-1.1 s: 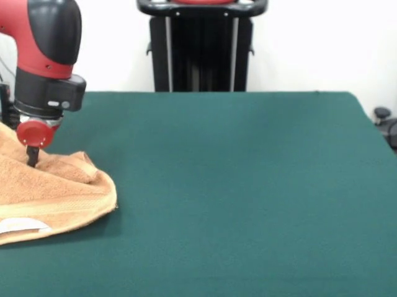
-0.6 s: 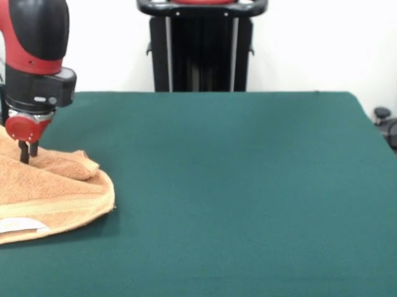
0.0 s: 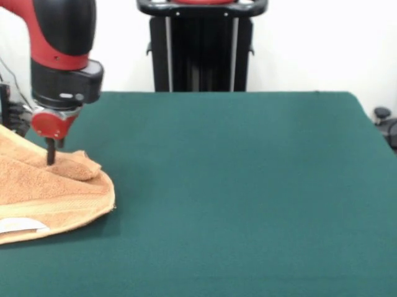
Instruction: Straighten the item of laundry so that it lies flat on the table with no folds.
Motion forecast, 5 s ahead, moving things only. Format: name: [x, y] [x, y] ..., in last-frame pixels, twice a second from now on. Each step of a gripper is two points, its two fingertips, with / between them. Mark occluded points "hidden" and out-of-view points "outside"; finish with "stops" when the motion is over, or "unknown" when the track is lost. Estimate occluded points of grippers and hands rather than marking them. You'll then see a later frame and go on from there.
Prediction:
gripper: [44, 162]/[52, 150] [73, 172]/[81, 159] [54, 170]/[64, 157] [20, 157]/[33, 145] [25, 153]/[38, 140] [12, 153]/[25, 142] outside/[4, 138] outside outside outside outside

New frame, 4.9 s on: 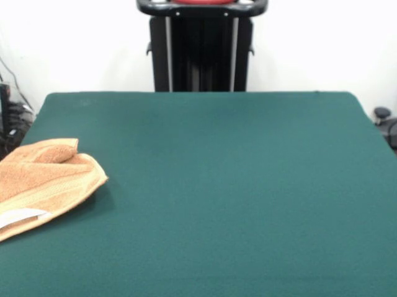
orange towel: [42, 185] [42, 185] [42, 185] [42, 185] [42, 185] [42, 185] [35, 177] [22, 163] [15, 158] [7, 155] hidden
gripper: outside outside outside outside/[2, 121] [6, 141]/[25, 133] [35, 165]/[52, 155] [21, 164]/[39, 154] [2, 152]/[21, 143] [13, 140]/[13, 140] outside outside

